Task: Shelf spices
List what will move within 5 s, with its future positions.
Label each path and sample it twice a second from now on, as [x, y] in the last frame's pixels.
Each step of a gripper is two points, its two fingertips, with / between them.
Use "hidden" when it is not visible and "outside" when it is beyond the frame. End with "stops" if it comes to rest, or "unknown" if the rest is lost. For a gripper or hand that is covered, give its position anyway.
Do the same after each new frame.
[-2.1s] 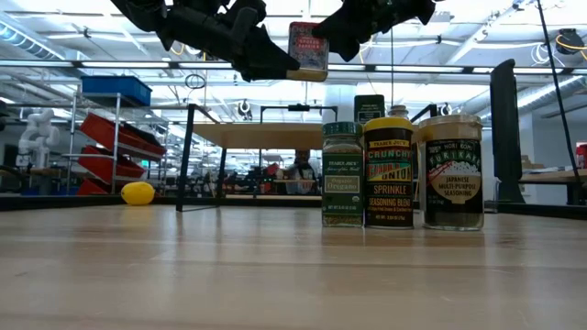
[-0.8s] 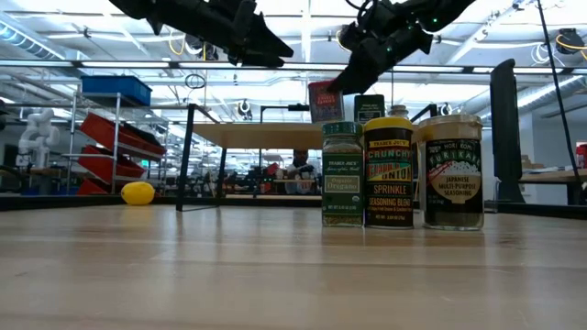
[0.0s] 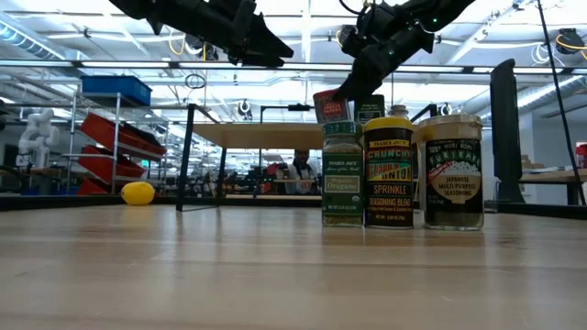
robot's left gripper: [284, 62]/[292, 54] [284, 61]/[292, 53] [284, 62]/[292, 53] [286, 60]/[293, 50] [300, 32]/[296, 6] [304, 69]/[305, 49] [326, 122]/[335, 118] [337, 128]/[345, 118] [324, 126]/[330, 116] [327, 128]/[332, 124] [345, 129]/[340, 120]
robot's right gripper: [334, 99]/[333, 103] [335, 99]/[334, 105] [337, 94]/[335, 100] [352, 57]/[350, 67] outside/[396, 26] [413, 24]/[397, 52] [403, 14]/[389, 43] stops

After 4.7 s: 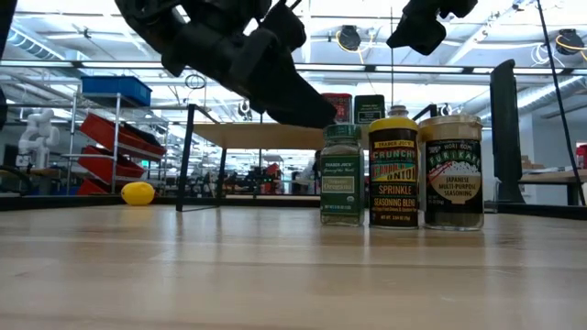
green-lidded oregano jar: [341, 175] [341, 175] [341, 169] [327, 125] [301, 65] [297, 73] [302, 101] stops
robot's left gripper: [336, 126]/[335, 116] [350, 139]/[348, 133] [359, 154]/[359, 152] [346, 118]/[347, 114] [300, 33]/[305, 27] [301, 58]/[305, 53] [306, 90]/[311, 86] [306, 94]/[309, 89] [307, 85]/[310, 80] [296, 69]/[301, 63] [272, 104]/[273, 101]
robot's right gripper: [404, 15]/[389, 43] [404, 15]/[389, 43] [403, 15]/[387, 42] [405, 17]/[389, 44] [400, 14]/[385, 41] [397, 14]/[383, 40] [399, 15]/[384, 41] [399, 15]/[384, 41] [399, 15]/[384, 41] [404, 22]/[389, 47] [402, 29]/[388, 53]

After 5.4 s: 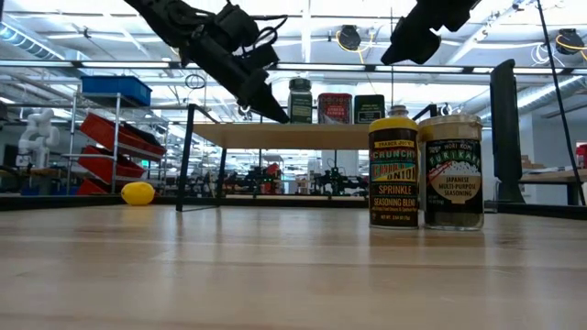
yellow-lidded onion seasoning jar: [393, 173] [393, 173] [393, 173] [393, 173] [393, 173] [393, 173] [393, 173] [393, 173] [382, 173] stops
black-labelled furikake jar: [452, 172] [452, 172] [452, 172] [452, 172] [452, 172] [451, 172] [451, 172] [460, 137] [405, 49] [376, 32] [358, 35]
robot's left gripper: [285, 120]/[287, 120] [289, 119]/[290, 119] [291, 113]/[293, 114] [269, 85]/[269, 84] [267, 56]/[265, 52] [266, 54]/[263, 50] [265, 53]/[263, 49] [301, 31]/[300, 16] [358, 32]/[365, 0] [362, 45]/[375, 12] [362, 45]/[372, 21]
robot's right gripper: [398, 38]/[384, 61] [396, 36]/[382, 59] [396, 35]/[381, 58] [461, 50]/[449, 80] [470, 61]/[451, 94] [448, 130]/[437, 145] [448, 152]/[439, 161] [460, 129]/[452, 141] [404, 3]/[398, 34] outside/[366, 21] outside/[356, 26]

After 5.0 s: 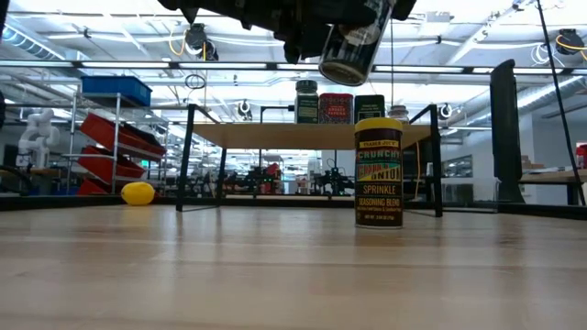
black-labelled furikake jar: [358, 35] [321, 19] [284, 3] [272, 57] [271, 88] [267, 93] [264, 100] [256, 102] [250, 100] [247, 100] [242, 102]
robot's left gripper: [362, 45]/[372, 21] [350, 28]/[360, 5] [292, 4]/outside [274, 59]/[280, 47] [274, 92]/[279, 81] [271, 98]/[276, 88] [266, 107]/[271, 99] [260, 113]/[263, 104] [254, 110]/[255, 101] [253, 114]/[253, 105] [248, 88]/[249, 79]
robot's right gripper: outside/[356, 26] outside outside outside outside stops

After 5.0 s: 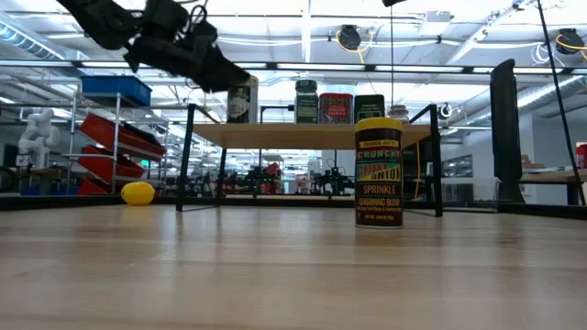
yellow-lidded onion seasoning jar: [379, 173] [379, 173] [379, 173] [379, 173] [379, 173] [378, 173] [373, 173] [371, 173] [371, 173] [373, 173] [368, 159]
robot's left gripper: [248, 88]/[249, 79] [232, 37]/[233, 21] [256, 4]/outside [317, 32]/[312, 9] [358, 74]/[356, 62] [362, 100]/[360, 93] [376, 126]/[375, 123] [377, 137]/[376, 135] [379, 135]/[376, 134] [381, 135]/[380, 134] [378, 128]/[375, 126]
robot's right gripper: outside/[385, 3] outside/[387, 5] [425, 41]/[414, 69] [425, 130]/[422, 145] [422, 157]/[422, 159] [406, 175]/[406, 175] [400, 171]/[400, 171] [399, 171]/[399, 171] [399, 171]/[399, 171] [399, 171]/[399, 171] [405, 162]/[404, 163]

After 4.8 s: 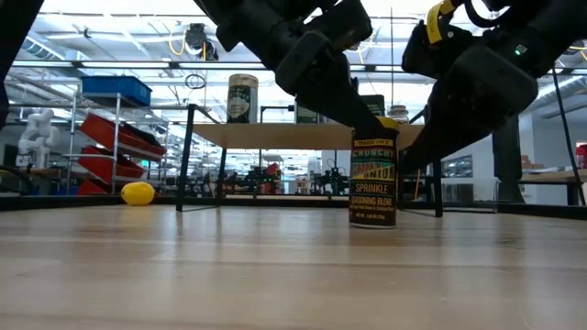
yellow-lidded onion seasoning jar: [374, 172] [355, 127] [321, 53] [303, 52] [286, 55] [276, 75] [277, 88] [279, 100] stops
robot's left gripper: [382, 134]/[380, 134] [366, 97]/[362, 91] [327, 19]/[325, 12] [303, 27]/[303, 22] [286, 36]/[290, 30] [278, 55]/[282, 48] [279, 74]/[282, 69] [280, 83]/[282, 79] [281, 89]/[284, 85] [279, 81]/[283, 77] [256, 10]/[263, 1]
robot's right gripper: [401, 170]/[401, 170] [421, 142]/[421, 143] [429, 131]/[428, 134] [431, 124]/[431, 126] [432, 124]/[431, 126] [430, 118]/[429, 121] [427, 114]/[426, 117] [428, 114]/[427, 117] [429, 114]/[428, 117] [429, 114]/[428, 117] [415, 107]/[415, 107]

